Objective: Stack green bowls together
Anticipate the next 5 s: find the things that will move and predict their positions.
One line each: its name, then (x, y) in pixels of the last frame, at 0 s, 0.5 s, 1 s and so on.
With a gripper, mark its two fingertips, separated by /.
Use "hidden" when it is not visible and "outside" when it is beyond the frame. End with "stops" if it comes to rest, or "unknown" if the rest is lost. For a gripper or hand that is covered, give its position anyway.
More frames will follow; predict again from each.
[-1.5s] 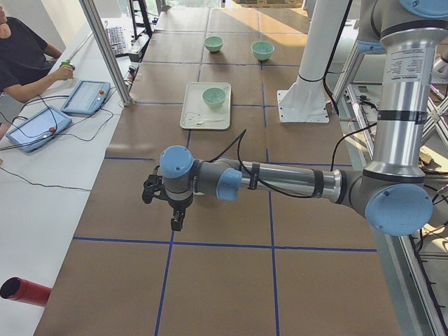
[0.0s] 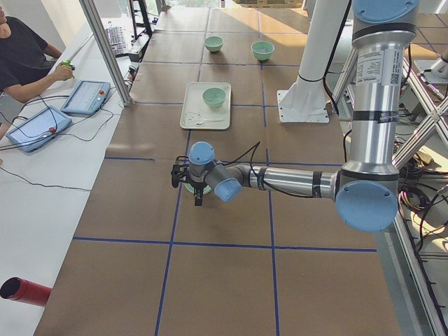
green bowl: (198, 184) (203, 184) (206, 181) (196, 156) (186, 131) (181, 114) (185, 108) (190, 102) (195, 95) (203, 92) (211, 90)
green bowl: (214, 44) (214, 44) (214, 44) (214, 44) (214, 44) (214, 44) (214, 44) (214, 43) (214, 42) (210, 37) (205, 32)
robot's left gripper: (201, 201)/(201, 183) (204, 200)/(203, 187) (211, 192)/(211, 191) (203, 172)/(202, 171) (191, 139)/(191, 138) (192, 123)/(191, 122) (196, 116)/(195, 115) (201, 110)/(200, 109) (206, 99)/(206, 99) (215, 96)/(214, 96) (218, 96)/(217, 96)
robot's right gripper: (222, 1)/outside (222, 1)/outside (223, 1)/outside (221, 5)/(221, 2) (217, 22)/(218, 18) (215, 35)/(215, 30) (216, 41)/(216, 36) (216, 42)/(216, 41) (213, 38)/(213, 38) (208, 31)/(208, 31) (207, 31)/(207, 31)

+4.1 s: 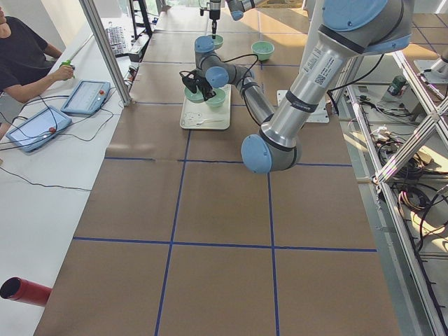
green bowl: (196, 94) (204, 92) (211, 91) (212, 93) (213, 95) stops
green bowl: (214, 42) (209, 37) (205, 32) (205, 32) (204, 32) (200, 32) (198, 41) (197, 51) hidden (213, 78) (214, 83)
robot's left gripper: (207, 98)/(206, 98) (215, 96)/(215, 96) (218, 96)/(217, 96) (219, 97)/(219, 97) (219, 99)/(218, 97) (220, 101)/(213, 91) (211, 103)/(204, 90) (198, 113)/(194, 100) (188, 126)/(186, 112) (179, 140)/(179, 126) (171, 158)/(174, 142)
robot's right gripper: (213, 37)/(213, 37) (208, 31)/(208, 31) (206, 31)/(206, 31) (206, 31)/(206, 31) (206, 31)/(206, 31) (203, 30)/(203, 30) (199, 37)/(199, 37) (201, 55)/(201, 55) (205, 67)/(205, 67) (213, 76)/(213, 76) (216, 81)/(216, 80)

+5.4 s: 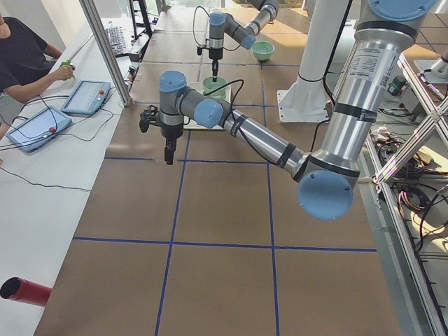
robot's left gripper: (169, 167)/(174, 150) (169, 170)/(173, 153) (167, 180)/(172, 162) (168, 207)/(175, 186) (190, 234)/(195, 211) (194, 241)/(198, 216) (195, 247)/(199, 222) stops
robot's right gripper: (214, 83)/(214, 83) (214, 85)/(214, 82) (207, 72)/(209, 65) (206, 46)/(206, 40) (213, 23)/(211, 17) (220, 15)/(219, 9) (221, 13)/(222, 8) (223, 7)/(224, 2) (223, 3)/outside stops

